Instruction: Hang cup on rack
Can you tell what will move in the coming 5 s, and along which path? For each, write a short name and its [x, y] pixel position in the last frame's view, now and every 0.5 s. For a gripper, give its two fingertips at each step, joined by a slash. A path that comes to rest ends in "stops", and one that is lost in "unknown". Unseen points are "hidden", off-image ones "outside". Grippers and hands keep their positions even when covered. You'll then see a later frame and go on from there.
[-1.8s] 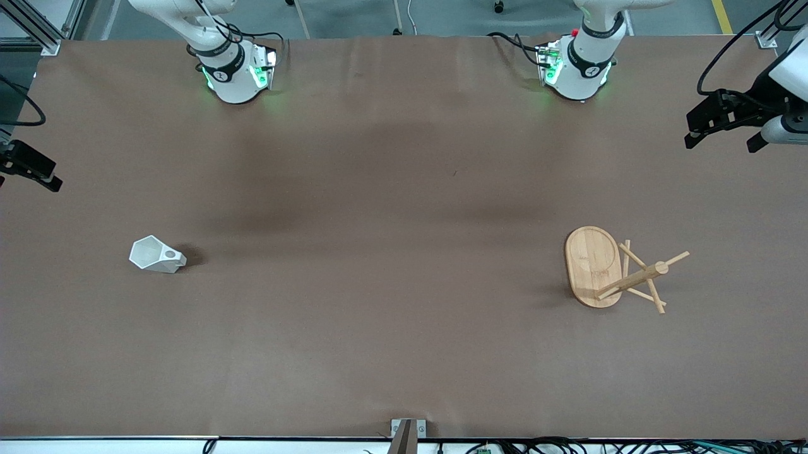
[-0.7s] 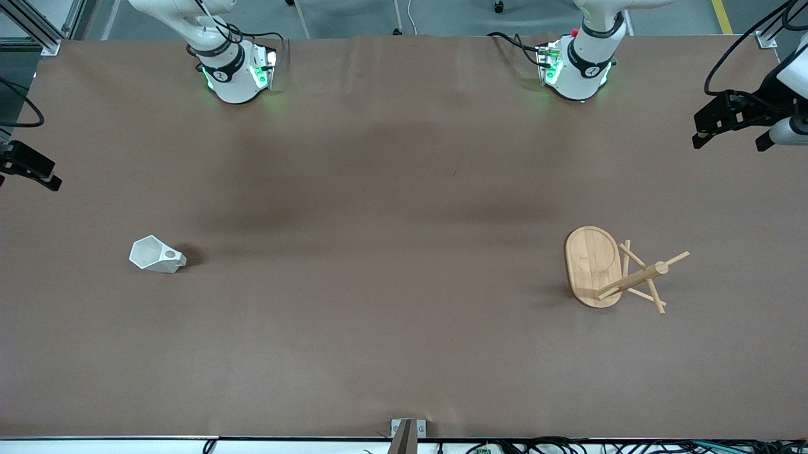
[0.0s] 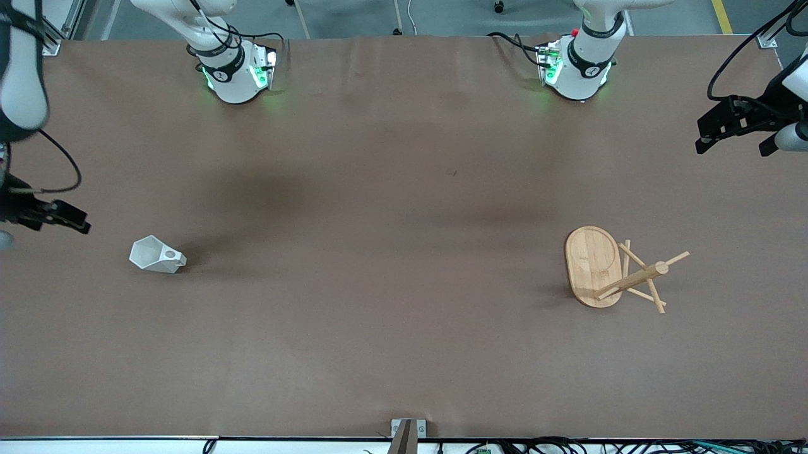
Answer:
white faceted cup: [157, 255] [157, 255] [157, 255] [151, 253] [146, 252] [159, 249] [234, 240] [305, 228] [362, 202] [383, 186] [402, 169]
robot's left gripper: [700, 149]/[759, 152] [707, 155]/[765, 156] [709, 155]/[767, 156] [708, 156]/[766, 157] [715, 157]/[773, 157] [669, 162]/[722, 171] [577, 137]/[624, 166] [487, 127]/[526, 163] [440, 129]/[472, 168] [432, 134]/[458, 176] [422, 133]/[446, 174]
robot's right gripper: [41, 227]/[86, 230] [79, 250]/[117, 250] [114, 258]/[147, 256] [135, 258]/[151, 256] [138, 259]/[140, 259] [128, 254]/[129, 254] [198, 243]/[200, 243] [297, 240]/[299, 239] [355, 212]/[357, 212] [381, 188]/[382, 187] [410, 168]/[411, 167]

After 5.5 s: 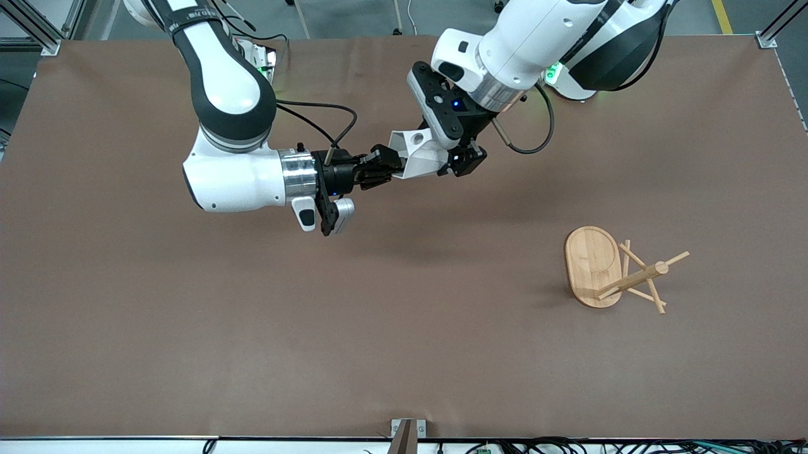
white faceted cup: [419, 154] [419, 154] [424, 160] [448, 185] [479, 208] [520, 225] [546, 230] [560, 229] [571, 232] [583, 237] [596, 243]
robot's left gripper: [422, 133]/[441, 171] [425, 137]/[441, 171] [427, 140]/[442, 174] [454, 163]/[474, 197] [474, 184]/[503, 211] [519, 200]/[551, 222] [536, 203]/[568, 221] [551, 201]/[583, 213] [561, 209]/[591, 221] [574, 215]/[603, 227] [590, 219]/[619, 232]
robot's right gripper: [419, 163]/[420, 162] [420, 164]/[421, 163] [406, 174]/[419, 160] [343, 215]/[363, 197] [229, 251]/[255, 241] [104, 244]/[143, 239] [19, 239]/[69, 239] outside/[23, 209] outside/[37, 198] outside/[39, 191] outside/[32, 176]

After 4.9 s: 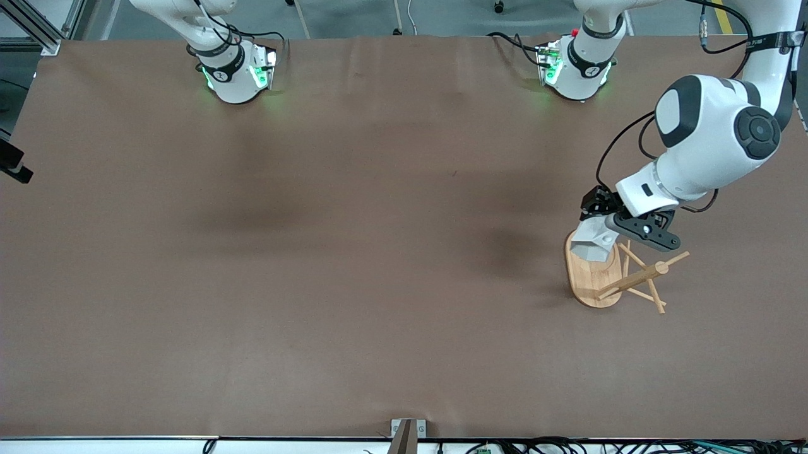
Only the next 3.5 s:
white faceted cup: [593, 241] [604, 248] [610, 253] [614, 259] [617, 268] stops
robot's left gripper: [585, 218]/[614, 231] [596, 225]/[625, 239] [601, 230]/[630, 244] [602, 237]/[630, 250] [606, 239]/[635, 252] [608, 241]/[645, 257] [619, 221]/[661, 232] [653, 194]/[703, 203]
robot's right gripper: outside/[28, 178] outside/[45, 177] outside/[37, 171] stops

